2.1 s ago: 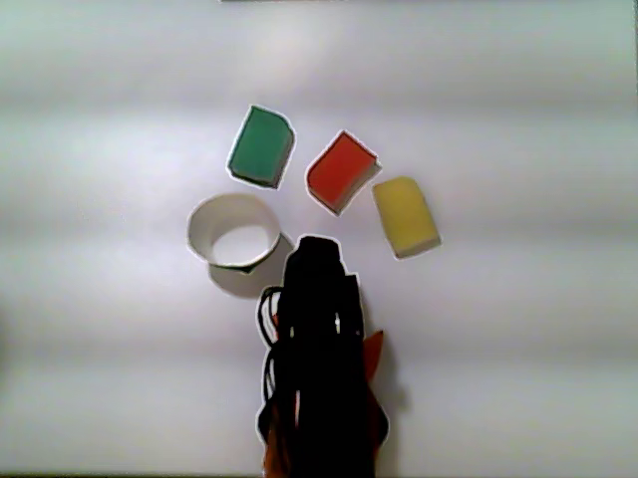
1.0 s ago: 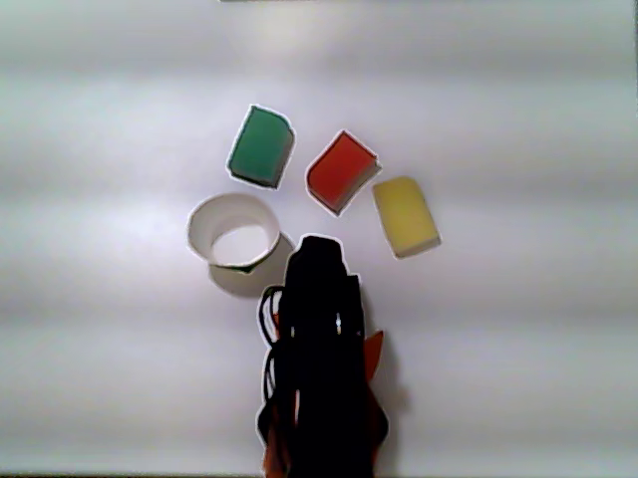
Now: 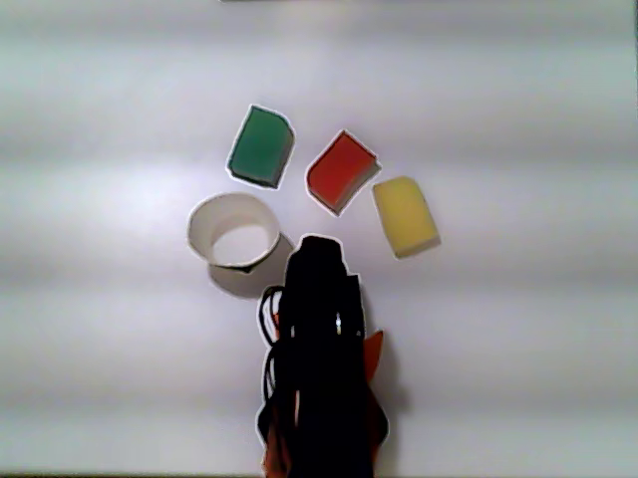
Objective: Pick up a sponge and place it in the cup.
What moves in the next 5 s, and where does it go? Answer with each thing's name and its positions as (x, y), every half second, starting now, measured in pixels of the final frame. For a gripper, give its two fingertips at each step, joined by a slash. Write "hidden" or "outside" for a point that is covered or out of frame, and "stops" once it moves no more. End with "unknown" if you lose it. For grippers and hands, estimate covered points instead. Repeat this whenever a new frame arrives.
red sponge: (342, 172) (342, 172) (342, 172) (342, 172) (342, 172) (342, 172) hidden (342, 172) (341, 171) (338, 167) (326, 158)
black robot gripper: (320, 269)/(320, 277) (321, 269)/(321, 277) (320, 268)/(320, 276) (318, 266)/(318, 274) (323, 253)/(323, 262) (326, 223)/(326, 233) (322, 165)/(331, 201) (315, 136)/(338, 190) (316, 139)/(340, 192) (317, 144)/(339, 190) (323, 157)/(330, 173)

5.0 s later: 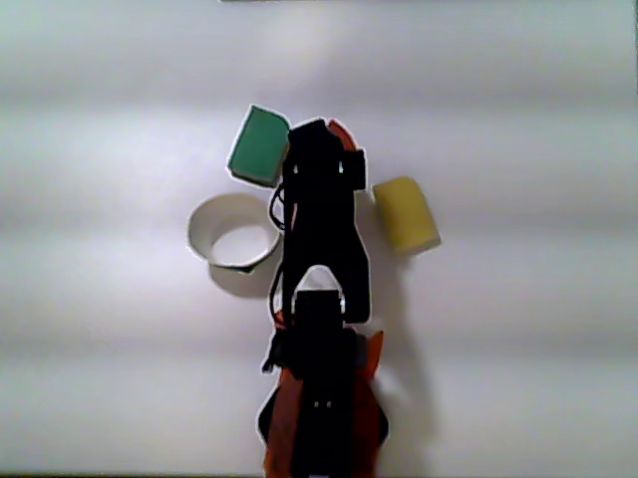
red sponge: (326, 158) hidden hidden hidden (236, 229) stops
black robot gripper: (323, 157)/(330, 173) (325, 122)/(332, 137) (277, 143)/(282, 159) (244, 193)/(247, 209) (238, 213)/(239, 229) (236, 221)/(236, 239) (237, 210)/(235, 239) (246, 196)/(245, 225) (280, 165)/(281, 194) (317, 151)/(318, 172) (328, 164)/(328, 174)

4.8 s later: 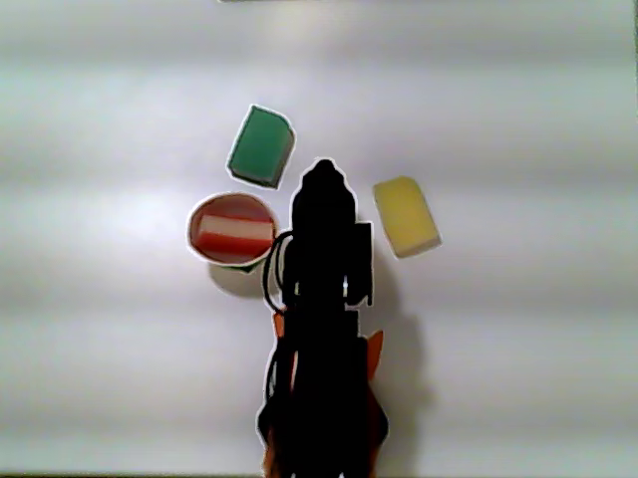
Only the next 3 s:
black robot gripper: (325, 160)/(325, 171) (332, 170)/(332, 177) (332, 153)/(332, 160) (337, 195)/(337, 202) (335, 232)/(334, 239) (332, 256)/(331, 264) (329, 259)/(329, 267)

